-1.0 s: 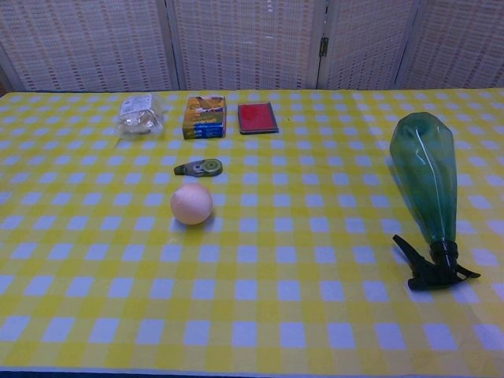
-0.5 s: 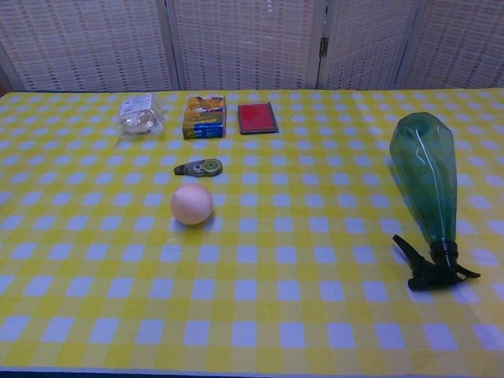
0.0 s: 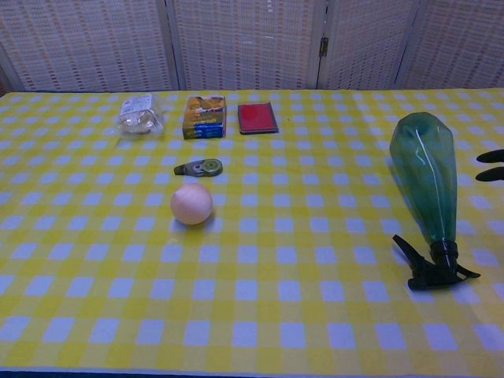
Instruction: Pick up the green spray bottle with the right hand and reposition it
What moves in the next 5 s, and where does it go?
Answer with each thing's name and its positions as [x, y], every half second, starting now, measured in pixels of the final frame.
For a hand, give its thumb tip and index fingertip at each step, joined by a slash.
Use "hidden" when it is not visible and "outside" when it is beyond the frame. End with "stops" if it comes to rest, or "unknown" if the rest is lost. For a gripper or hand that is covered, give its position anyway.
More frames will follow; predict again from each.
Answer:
green spray bottle: [429, 193] [429, 193] [429, 193] [422, 190] [401, 178] [389, 172] [387, 171] [386, 170] [383, 167] [365, 138] [326, 93]
right robot hand: [502, 224]/[476, 178] [502, 267]/[485, 222] [502, 293]/[474, 248] [502, 296]/[439, 246] [461, 263]/[392, 220] [429, 219]/[366, 174] [406, 198]/[355, 163] [390, 199]/[353, 175] [376, 197]/[351, 181] [358, 162]/[334, 140] [350, 89]/[335, 57]

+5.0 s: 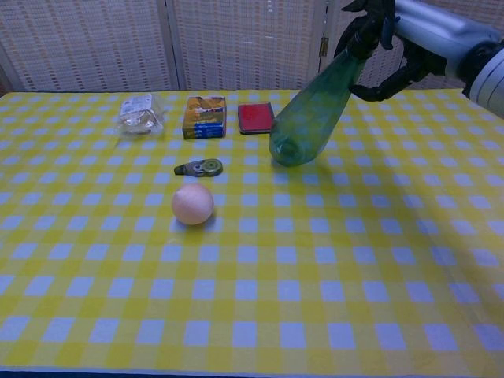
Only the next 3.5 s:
green spray bottle: [326, 93] [351, 81] [359, 93] [361, 99] [366, 106] [370, 109] stops
right robot hand: [350, 89]/[335, 57] [362, 59]/[358, 38] [377, 53]/[374, 36] [379, 60]/[379, 40] [384, 71]/[387, 47] outside outside outside

